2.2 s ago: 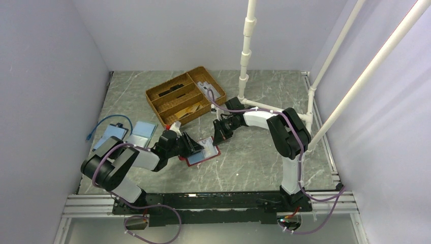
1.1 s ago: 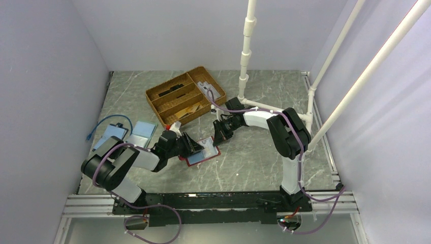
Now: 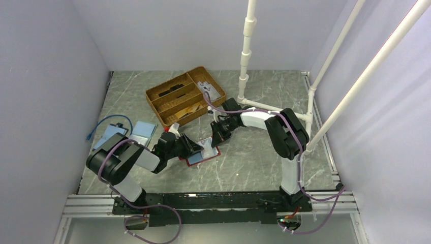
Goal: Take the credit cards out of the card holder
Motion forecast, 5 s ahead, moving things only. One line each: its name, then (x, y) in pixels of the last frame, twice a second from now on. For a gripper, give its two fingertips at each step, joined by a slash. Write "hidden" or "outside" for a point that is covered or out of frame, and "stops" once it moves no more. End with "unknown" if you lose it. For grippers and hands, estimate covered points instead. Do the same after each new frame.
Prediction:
red card holder: (202, 152) (202, 152) (200, 153) (198, 157) (197, 159) (199, 159) (199, 159) (197, 160) (194, 161) stops
silver credit card: (208, 148) (207, 149) (205, 150) (202, 154) (202, 156) (204, 156) (204, 156) (202, 157) (199, 158) stops
robot's left gripper: (201, 150)/(203, 148) (201, 149)/(201, 149) (198, 152)/(198, 152) (193, 157)/(193, 157) (196, 158)/(196, 158) (199, 157)/(199, 157) (198, 157)/(201, 155) (198, 157)/(198, 157) (193, 159)/(193, 159) (190, 160)/(190, 160) (185, 163)/(187, 161)
robot's right gripper: (211, 147)/(212, 147) (211, 147)/(211, 147) (210, 148)/(211, 148) (209, 149)/(210, 149) (208, 149)/(209, 148) (208, 151)/(209, 151) (207, 152)/(208, 152) (207, 152)/(208, 152) (205, 154)/(206, 153) stops

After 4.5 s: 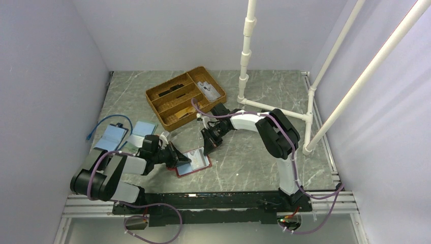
silver credit card: (197, 159) (197, 159) (197, 159) (196, 159) (191, 159) (185, 160) (184, 157) (191, 150) (199, 150) (203, 147) (209, 129)
robot's left gripper: (190, 160)/(190, 160) (185, 163)/(187, 161) (189, 161)/(191, 159) (193, 161)/(193, 161) (184, 162)/(184, 162) (180, 161)/(180, 161) (180, 157)/(180, 157) (185, 150)/(185, 150) (195, 150)/(195, 150) (192, 149)/(197, 147) (175, 132)/(189, 130)
robot's right gripper: (205, 154)/(205, 154) (205, 154)/(205, 154) (204, 155)/(205, 155) (205, 155)/(205, 154) (205, 155)/(205, 154) (204, 155)/(206, 154) (205, 151)/(208, 147) (204, 153)/(207, 147) (203, 150)/(205, 148) (204, 149)/(204, 149) (212, 133)/(212, 133)

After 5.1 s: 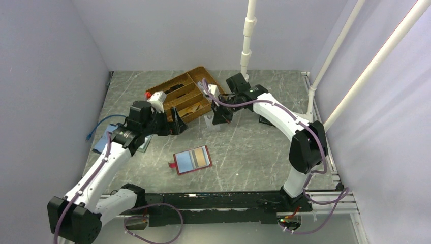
silver credit card: (211, 122) (211, 94) (210, 92) stops
robot's left gripper: (171, 127)/(187, 127) (163, 128)/(180, 130) (158, 128)/(176, 129) (156, 127)/(174, 129) (154, 126)/(172, 128) (163, 128)/(179, 128) (180, 152)/(192, 149) (184, 158)/(198, 155) (185, 156)/(199, 153) (186, 157)/(199, 154) (187, 160)/(200, 157)
robot's right gripper: (213, 123)/(213, 123) (210, 89)/(210, 89) (212, 92)/(213, 92) (214, 94)/(214, 94) (213, 92)/(217, 86) (208, 105)/(213, 96) (222, 147)/(223, 138) (219, 146)/(221, 136) (215, 149)/(216, 142) (214, 152)/(216, 146) (212, 150)/(213, 148)

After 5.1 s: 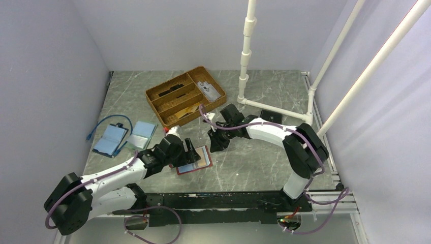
gold credit card: (198, 158) (198, 158) (198, 158) (198, 158) (198, 158) (197, 158) (195, 158) (194, 158) (192, 158) (189, 158) (187, 157)
robot's left gripper: (187, 161)/(199, 157) (188, 162)/(198, 159) (189, 161)/(196, 159) (189, 160)/(195, 159) (190, 160)/(195, 159) (191, 160)/(202, 156) (192, 161)/(202, 158) (189, 163)/(201, 160) (186, 162)/(199, 159) (189, 159)/(191, 159) (184, 160)/(184, 160)
robot's right gripper: (211, 151)/(211, 150) (207, 154)/(207, 154) (205, 154)/(205, 154) (204, 154)/(204, 154) (204, 154)/(204, 154) (201, 157)/(201, 157) (200, 160)/(200, 160) (198, 162)/(198, 162) (193, 160)/(193, 160) (192, 159)/(192, 159) (194, 157)/(194, 157)

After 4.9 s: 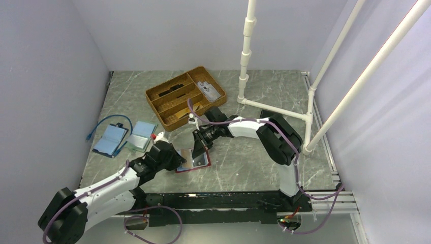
red card holder: (191, 159) (189, 154) (191, 151) (190, 147) (193, 146) (194, 146) (195, 148) (199, 152) stops
gold credit card: (187, 158) (185, 154) (189, 151) (190, 148) (191, 146) (192, 146) (193, 148) (196, 152) stops
robot's left gripper: (185, 160)/(185, 160) (184, 156)/(184, 156) (189, 154)/(189, 154) (188, 150)/(188, 150) (191, 149)/(191, 149) (186, 150)/(188, 150) (187, 152)/(187, 152) (185, 160)/(185, 160) (181, 159)/(184, 157) (181, 157)/(187, 155) (184, 157)/(190, 157)
robot's right gripper: (193, 157)/(193, 157) (196, 154)/(197, 153) (194, 152)/(195, 151) (196, 153)/(197, 152) (195, 152)/(195, 152) (194, 152)/(194, 152) (195, 154)/(195, 154) (196, 160)/(196, 160) (201, 158)/(201, 158) stops

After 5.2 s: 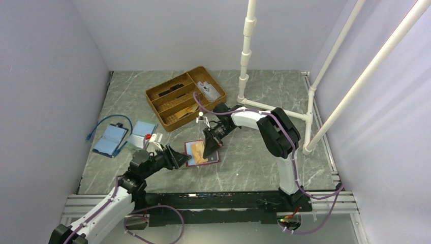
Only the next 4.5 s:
robot's left gripper: (185, 156)/(191, 156) (188, 154)/(190, 155) (185, 156)/(192, 156) (180, 150)/(187, 151) (176, 147)/(185, 148) (178, 149)/(188, 150) (189, 150)/(189, 150) (187, 151)/(187, 151) (186, 149)/(186, 149) (185, 148)/(185, 148)

